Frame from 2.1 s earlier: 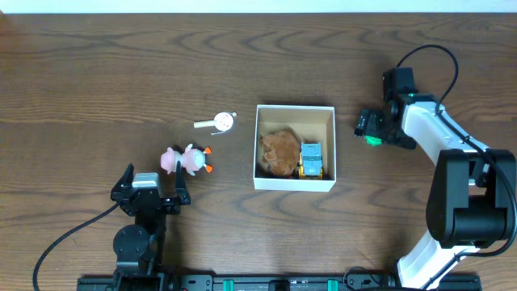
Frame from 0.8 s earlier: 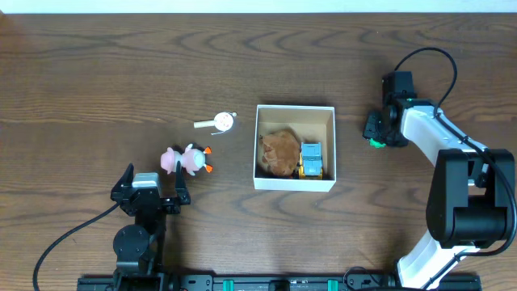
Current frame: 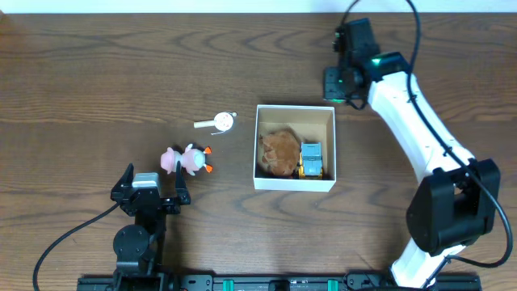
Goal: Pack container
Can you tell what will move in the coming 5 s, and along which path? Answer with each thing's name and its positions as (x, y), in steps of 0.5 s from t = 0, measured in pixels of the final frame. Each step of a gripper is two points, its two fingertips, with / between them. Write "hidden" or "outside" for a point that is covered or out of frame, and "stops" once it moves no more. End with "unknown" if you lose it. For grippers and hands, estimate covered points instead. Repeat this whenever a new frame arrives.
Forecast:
green round toy: (337, 92) (313, 113) (313, 127) (315, 131) stops
robot's left gripper: (134, 164)/(178, 164) (134, 165)/(178, 164) (134, 165)/(178, 164) (134, 165)/(178, 164) (134, 164)/(178, 164) (134, 164)/(178, 164) (134, 165)/(178, 164) (134, 164)/(178, 164) (134, 165)/(178, 164) (132, 162)/(177, 161) (113, 149)/(161, 142)
robot's right gripper: (330, 86)/(349, 86) (296, 107)/(315, 103) (304, 128)/(322, 125) (301, 125)/(332, 120) (297, 91)/(330, 87) (368, 66)/(411, 71) (401, 63)/(444, 73) stops

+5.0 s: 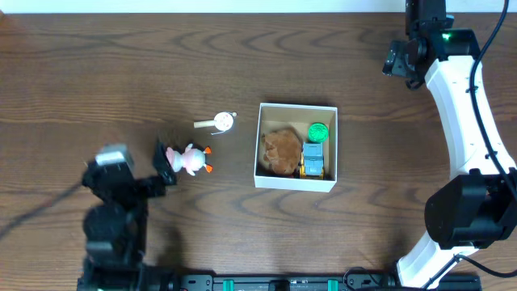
pink duck toy: (186, 160) (186, 160) (186, 160) (186, 160) (186, 160) (186, 160) (186, 160) (186, 160) (186, 160) (187, 146) (188, 128)
robot's left gripper: (113, 149)/(161, 142) (121, 69)/(167, 61) (157, 88)/(196, 83) (154, 118)/(190, 102) (148, 142)/(174, 112) (171, 158)/(183, 122) (180, 165)/(190, 131) (183, 168)/(192, 134) (185, 170)/(193, 140) (191, 163)/(194, 153) (193, 157)/(194, 156)

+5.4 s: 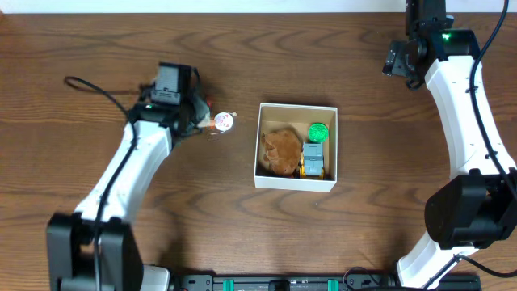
pink duck toy: (189, 113) (208, 74) (237, 31) (258, 41) (262, 52) (261, 41) (265, 34) (265, 74) (272, 97) (286, 116) (296, 114)
robot's left gripper: (195, 115)/(195, 115) (213, 72)/(214, 72) (242, 35)/(242, 35) (266, 47)/(266, 47) (267, 62)/(268, 62) (266, 47)/(267, 47) (270, 33)/(271, 33) (265, 76)/(266, 77) (272, 97)/(272, 98) (280, 119)/(280, 120) (284, 105)/(284, 106)

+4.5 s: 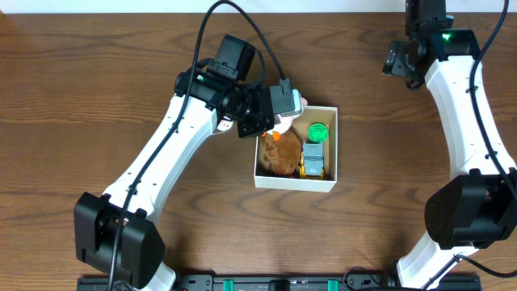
pink duck toy: (286, 116) (296, 114) (300, 116) (295, 122) (292, 126) stops
robot's left gripper: (280, 119)/(280, 120) (284, 105)/(284, 106) (291, 119)/(291, 121) (288, 100)/(285, 137) (277, 64)/(287, 103) (192, 41)/(230, 58) (178, 82)/(211, 64) (186, 106)/(216, 89) (199, 109)/(200, 109) (197, 120)/(198, 120) (199, 130)/(200, 130)

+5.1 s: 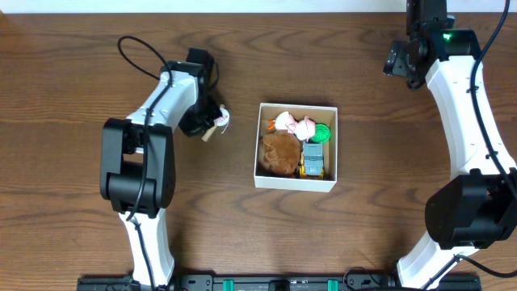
robot's left gripper: (202, 131)/(203, 130) (215, 133)/(216, 133) (212, 137)/(212, 136) (208, 121)/(223, 112) (208, 120)/(223, 110) (209, 130)/(223, 121) (210, 131)/(224, 123) (207, 133)/(221, 124) (207, 133)/(221, 126) stops

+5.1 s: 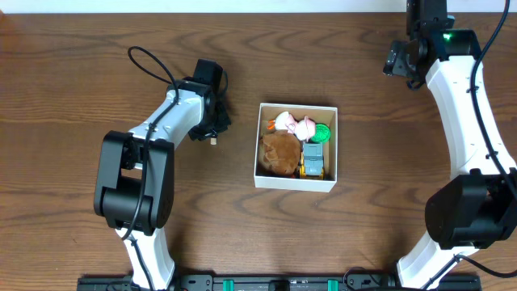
white rattle drum with wooden handle: (214, 123) (214, 123) (214, 123) (214, 123) (214, 124) (214, 125) (215, 110) (235, 87) (278, 100) (301, 118) (307, 127)
robot's left gripper: (209, 132)/(218, 129) (209, 134)/(218, 131) (210, 132)/(219, 131) (212, 130)/(218, 130) (212, 130)/(218, 130) (213, 134)/(216, 133) (212, 122)/(215, 122) (232, 92)/(234, 92) (284, 113)/(286, 114) (303, 131)/(305, 132) (304, 139)/(306, 140)

